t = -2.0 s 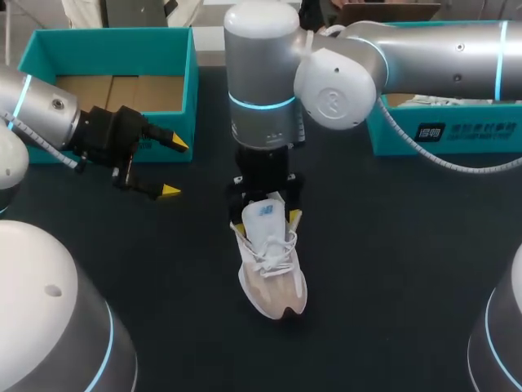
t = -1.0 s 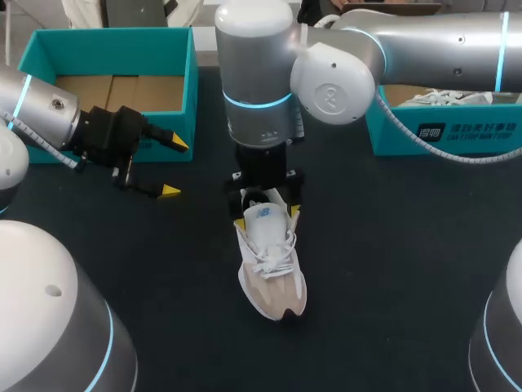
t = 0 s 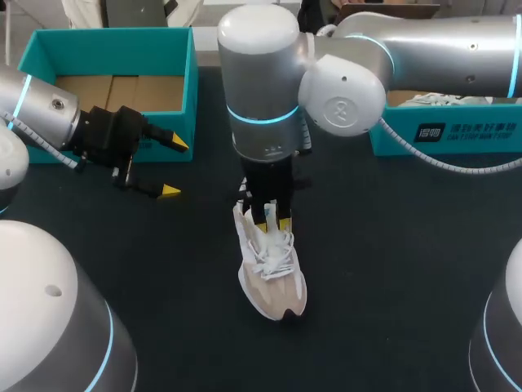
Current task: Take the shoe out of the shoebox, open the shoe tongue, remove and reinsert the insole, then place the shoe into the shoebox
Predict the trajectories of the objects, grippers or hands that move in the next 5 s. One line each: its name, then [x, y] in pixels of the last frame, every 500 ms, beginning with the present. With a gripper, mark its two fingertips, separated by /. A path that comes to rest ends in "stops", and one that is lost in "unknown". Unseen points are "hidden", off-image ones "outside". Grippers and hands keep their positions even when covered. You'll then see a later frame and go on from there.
beige and white sneaker: [270, 248] [270, 248] [270, 248] [270, 248] [270, 248] [270, 248] [270, 248] [272, 249] [271, 238] [263, 212] [286, 161]
robot's right gripper: [266, 234]/[277, 231] [261, 226]/[273, 223] [267, 219]/[280, 214] [241, 212]/[265, 186] [234, 208]/[248, 170] [254, 199]/[250, 163] [262, 204]/[259, 179] [261, 199]/[260, 190] [263, 198]/[263, 193] [261, 157]/[261, 151] [266, 103]/[265, 97]

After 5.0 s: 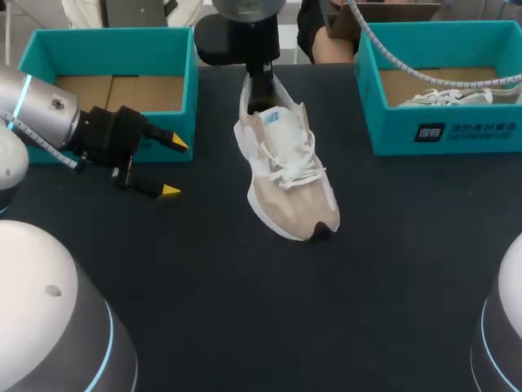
beige and white sneaker: [286, 161] [299, 137] [306, 131] [369, 103] [416, 83] [427, 81] [460, 67] [501, 51] [506, 32] [503, 29] [491, 29]
robot's right gripper: [266, 103]/[265, 97] [273, 77]/[272, 70] [279, 76]/[278, 69] [355, 52]/[355, 46] [409, 35]/[409, 29] [412, 35]/[413, 29] [446, 33]/[446, 27] [495, 11]/[495, 6] [496, 1]/outside [506, 5]/[508, 0] outside

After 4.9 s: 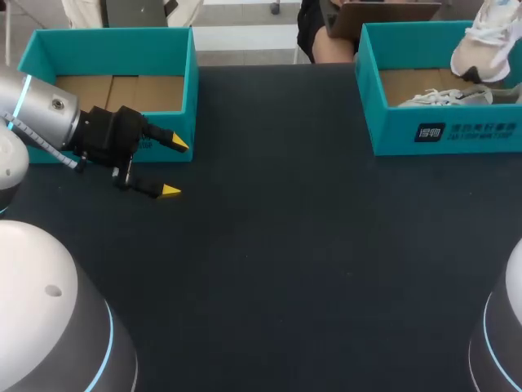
beige and white sneaker: [493, 29] [486, 30] [480, 31] [473, 33] [463, 35] [456, 44] [451, 52] [447, 59] [442, 67] stops
robot's right gripper: [520, 3]/outside outside outside outside outside [517, 46]/outside [505, 57]/[512, 57] [499, 67]/[505, 67] [493, 77]/[499, 76] [489, 73]/[507, 72] [486, 57]/[510, 56]

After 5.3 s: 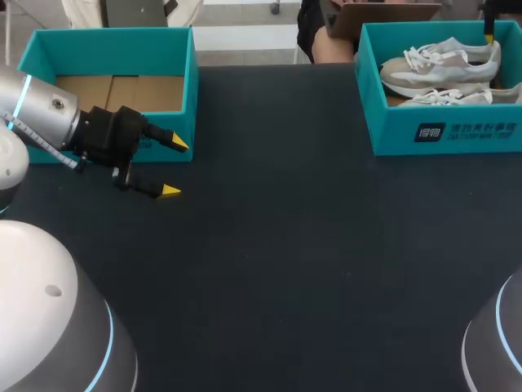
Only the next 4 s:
robot's left gripper: [185, 155]/[179, 194] [185, 155]/[179, 194] [185, 155]/[179, 194] [181, 147]/[181, 182] [169, 128]/[187, 153] [145, 127]/[177, 139] [139, 133]/[179, 132] [119, 120]/[162, 111] [110, 109]/[153, 102]
robot's right gripper: [493, 48]/[520, 47] [489, 38]/[520, 40] [483, 34]/outside [478, 39]/outside [471, 60]/[516, 63] [465, 76]/[512, 82] [466, 78]/[513, 84] [460, 102]/[507, 108] [456, 131]/[506, 135]

